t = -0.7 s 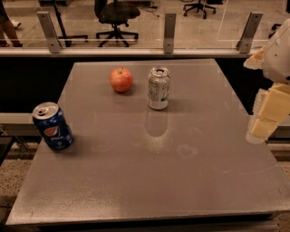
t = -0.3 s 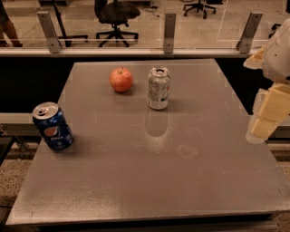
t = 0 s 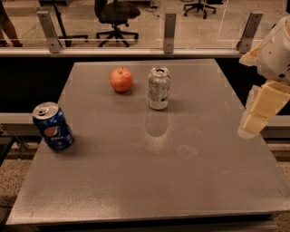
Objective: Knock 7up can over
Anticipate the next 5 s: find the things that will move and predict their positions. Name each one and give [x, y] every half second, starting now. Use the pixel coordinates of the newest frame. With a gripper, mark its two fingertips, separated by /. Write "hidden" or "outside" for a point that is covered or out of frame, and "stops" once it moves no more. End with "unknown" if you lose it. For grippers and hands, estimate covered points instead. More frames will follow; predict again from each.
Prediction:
silver 7up can: [159, 88] [159, 88] [159, 88] [159, 88] [159, 88] [159, 88] [159, 88] [159, 88] [159, 87] [160, 82] [164, 78]
robot gripper: [245, 134]/[241, 61] [221, 125]/[225, 60] [200, 118]/[210, 60] [183, 113]/[196, 60] [170, 108]/[186, 59] [161, 106]/[178, 61] [156, 104]/[174, 62] [154, 101]/[169, 65] [154, 95]/[163, 73] [156, 88]/[161, 75] [161, 85]/[164, 72]

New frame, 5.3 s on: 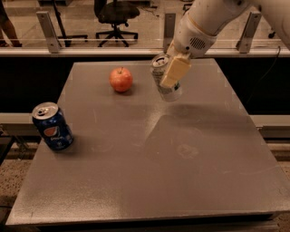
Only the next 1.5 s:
silver 7up can: [166, 78] [169, 85] [170, 92] [170, 99]
robot gripper: [165, 85]/[166, 72] [169, 94]/[169, 80] [171, 101]/[170, 87] [172, 109]/[171, 94]

